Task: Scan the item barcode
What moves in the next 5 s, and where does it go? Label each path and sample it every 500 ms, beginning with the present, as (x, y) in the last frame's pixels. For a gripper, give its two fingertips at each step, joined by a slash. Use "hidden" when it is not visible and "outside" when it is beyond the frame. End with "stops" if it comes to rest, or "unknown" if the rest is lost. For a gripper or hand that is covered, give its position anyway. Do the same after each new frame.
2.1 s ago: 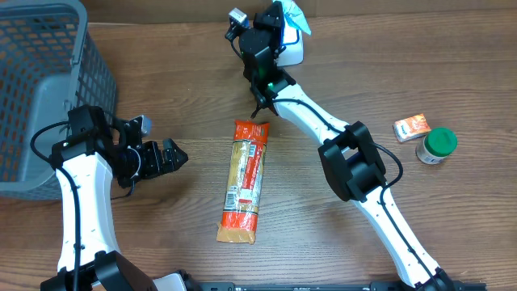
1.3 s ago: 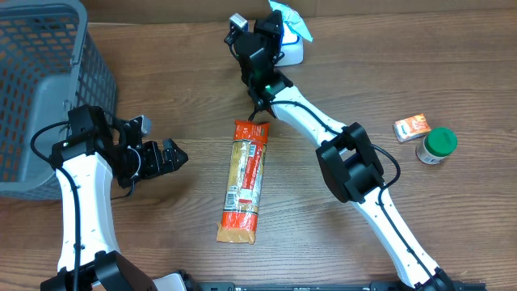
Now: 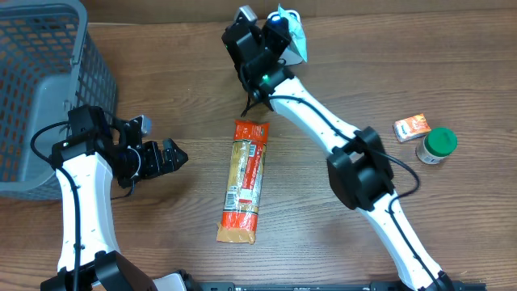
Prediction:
teal packet: (293, 34) (320, 92) (344, 158) (358, 172) (369, 178) (384, 181) (399, 181) (415, 182) stops
robot's right gripper: (289, 24)/(289, 24) (319, 100)/(319, 100) (344, 145)/(353, 141) (330, 144)/(334, 143) (344, 174)/(347, 173) (367, 183)/(371, 182) (392, 175)/(396, 174) (393, 194)/(401, 193) (388, 195)/(396, 193) (317, 153)/(349, 153) (282, 151)/(286, 151)

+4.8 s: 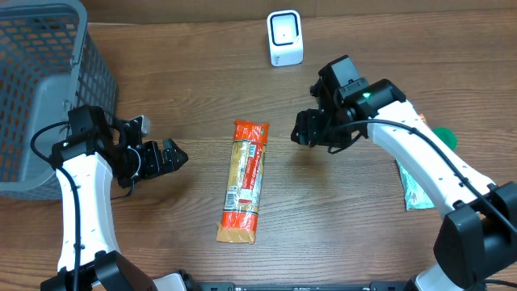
red stick sachet: (251, 172) (251, 172) (251, 172) (251, 172) (250, 172) (249, 172) (237, 182) (248, 187) (250, 190) stops
robot's right gripper: (293, 139)/(314, 140) (261, 171)/(265, 171) (247, 189)/(253, 189) (245, 184)/(255, 186) (246, 185)/(255, 186) (249, 187)/(249, 187) (242, 195)/(242, 195) (262, 197)/(262, 197) (265, 199)/(265, 199) (261, 205)/(265, 191) (253, 206)/(268, 176)

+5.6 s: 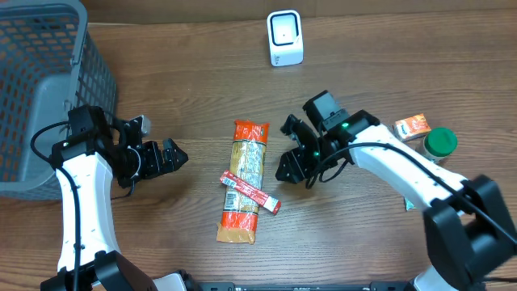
red stick sachet: (250, 192) (250, 192) (250, 192) (250, 192) (251, 192) (251, 192) (251, 192) (252, 192) (256, 191) (265, 174) (273, 152)
robot's right gripper: (278, 179)/(293, 172) (272, 192)/(284, 188) (269, 196)/(279, 192) (270, 200)/(279, 197) (264, 206)/(272, 204) (264, 206)/(272, 204) (264, 204)/(272, 202) (264, 206)/(269, 205) (267, 206)/(267, 206) (275, 186)/(276, 186) (286, 175)/(286, 175)

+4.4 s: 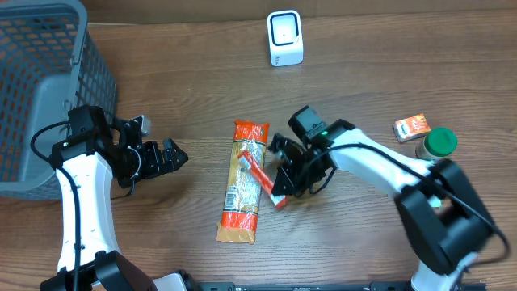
red stick sachet: (263, 179) (271, 158) (280, 129) hidden hidden hidden hidden (297, 47) hidden (369, 71) (376, 112)
robot's right gripper: (276, 194)/(276, 194) (284, 176)/(284, 176) (296, 147)/(296, 147) (319, 82)/(319, 82) (320, 51)/(320, 51) (322, 40)/(322, 40) (326, 46)/(326, 46) (319, 45)/(319, 45) (320, 57)/(320, 57) (379, 91)/(379, 91) (385, 128)/(385, 128)

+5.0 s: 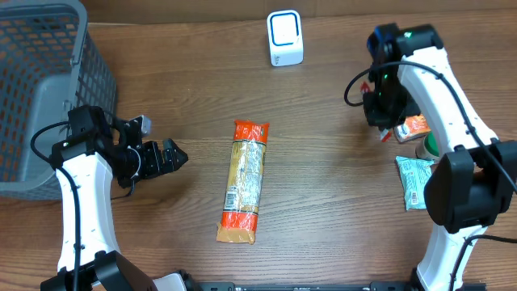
red stick sachet: (376, 112) (380, 122) (385, 133) (388, 139) stops
robot's left gripper: (151, 171)/(183, 158) (151, 171)/(183, 158) (151, 171)/(183, 158) (151, 171)/(183, 158) (151, 171)/(183, 158) (146, 165)/(179, 153) (126, 166)/(163, 154) (158, 155)/(173, 143) (202, 152)/(204, 152) (208, 166)/(208, 166) (221, 193)/(221, 193)
robot's right gripper: (385, 128)/(385, 128) (396, 148)/(396, 148) (385, 145)/(404, 143) (307, 127)/(339, 134) (260, 149)/(294, 152) (237, 157)/(274, 157) (243, 166)/(280, 166) (244, 168)/(280, 168) (246, 169)/(283, 169) (264, 158)/(299, 163) (264, 161)/(300, 167)

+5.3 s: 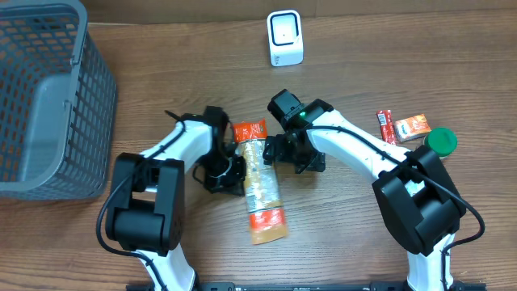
long orange spaghetti pack: (260, 181) (279, 176) (284, 171) (290, 167) (290, 166) (288, 167) stops
robot's left gripper: (244, 194)/(245, 194) (259, 188)/(259, 188) (266, 163)/(266, 163) (269, 157)/(269, 157) (264, 150)/(264, 150) (243, 153)/(243, 153) (203, 135)/(205, 135) (188, 149)/(224, 140) stops
robot's right gripper: (271, 163)/(307, 167) (281, 161)/(317, 164) (279, 161)/(315, 164) (273, 165)/(309, 167) (273, 165)/(309, 164) (266, 156)/(301, 149) (263, 153)/(297, 146) (267, 155)/(301, 149) (263, 158)/(296, 149) (267, 161)/(296, 150) (265, 169)/(296, 154)

